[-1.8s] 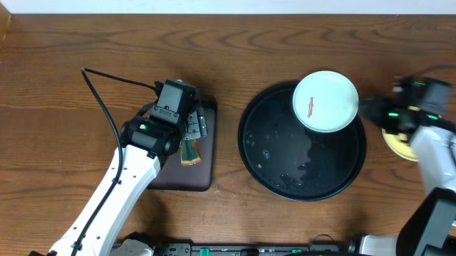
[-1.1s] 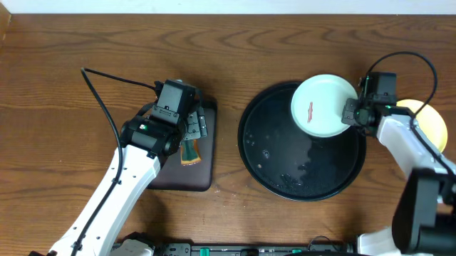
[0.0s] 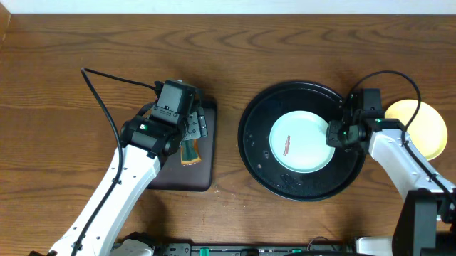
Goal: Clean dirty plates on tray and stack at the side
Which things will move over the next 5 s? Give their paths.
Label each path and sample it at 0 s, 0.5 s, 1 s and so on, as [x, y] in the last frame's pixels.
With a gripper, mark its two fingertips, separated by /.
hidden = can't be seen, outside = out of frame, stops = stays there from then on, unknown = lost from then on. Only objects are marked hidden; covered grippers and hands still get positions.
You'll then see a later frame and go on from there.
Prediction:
pale green plate: [302, 142] [299, 139] [296, 137] [295, 137] [294, 137] stops
green and orange sponge: [190, 149] [190, 149] [191, 148] [192, 149] [191, 152] [189, 153] [190, 149] [193, 143] [254, 119] [273, 129] [269, 138]
robot's left gripper: [173, 118]/[203, 115] [175, 122]/[205, 119] [189, 136]/[198, 135] [182, 137]/[199, 135] [195, 153]/[197, 153] [179, 136]/[197, 132] [188, 144]/[192, 144] [197, 130]/[198, 130] [259, 109]/[260, 109] [287, 131]/[289, 131] [267, 130]/[268, 130]
robot's right gripper: [330, 136]/[339, 138] [328, 136]/[328, 136] [325, 137]/[325, 137] [325, 137]/[325, 137] [324, 137]/[324, 137] stops

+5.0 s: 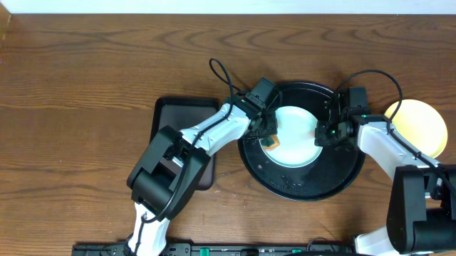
pale green plate: [291, 137] [291, 137] [291, 137] [291, 137] [291, 137] [290, 137] [290, 137] [290, 137] [295, 130] [299, 123] [295, 117]
green and orange sponge: [269, 138] [286, 140] [301, 144] [301, 148] [288, 136] [257, 135] [217, 136] [189, 143] [182, 143] stops
robot's left gripper: [267, 130]/[268, 130] [290, 122]/[292, 122] [307, 142]/[308, 142] [301, 144]/[302, 144] [280, 129]/[282, 129] [261, 129]/[263, 129] [203, 117]/[205, 117] [175, 135]/[183, 134] [161, 120]/[190, 112] stops
robot's right gripper: [321, 137]/[321, 137] [321, 138]/[321, 138] [321, 138]/[321, 138] [321, 138]/[321, 138] [321, 138]/[321, 138] [321, 138]/[321, 138] [321, 138]/[321, 138] [321, 139]/[321, 139] [328, 119]/[328, 119] [331, 116]/[331, 116] [324, 108]/[324, 108]

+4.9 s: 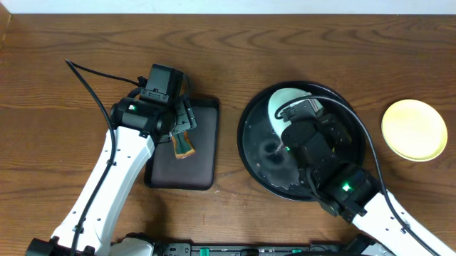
pale green plate: [296, 118] [294, 115] [296, 115] [295, 114] [294, 110] [310, 108] [362, 103] [425, 125] [415, 131] stops
robot's right gripper: [323, 110]/[323, 110] [318, 108]/[318, 108] [318, 107]/[318, 107] [318, 106]/[318, 106] [316, 106]/[316, 106] [329, 108]/[329, 108] [414, 113]/[414, 113] outside [401, 88]/[414, 100] [314, 97]/[343, 93] [322, 117]/[357, 111]

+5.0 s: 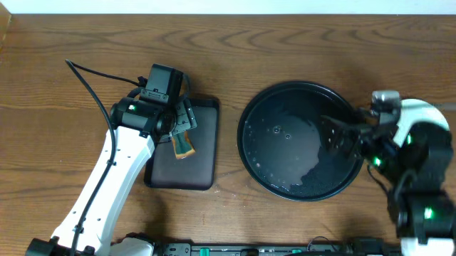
robot's left gripper: [161, 119]/[191, 112] [161, 119]/[191, 112] [161, 119]/[191, 112] [161, 119]/[191, 112] [161, 119]/[191, 112] [129, 98]/[164, 90] [100, 143]/[134, 132] [107, 151]/[138, 142] [111, 151]/[141, 142] stops
robot's right gripper: [322, 117]/[357, 111] [324, 152]/[359, 148] [327, 148]/[363, 143] stops

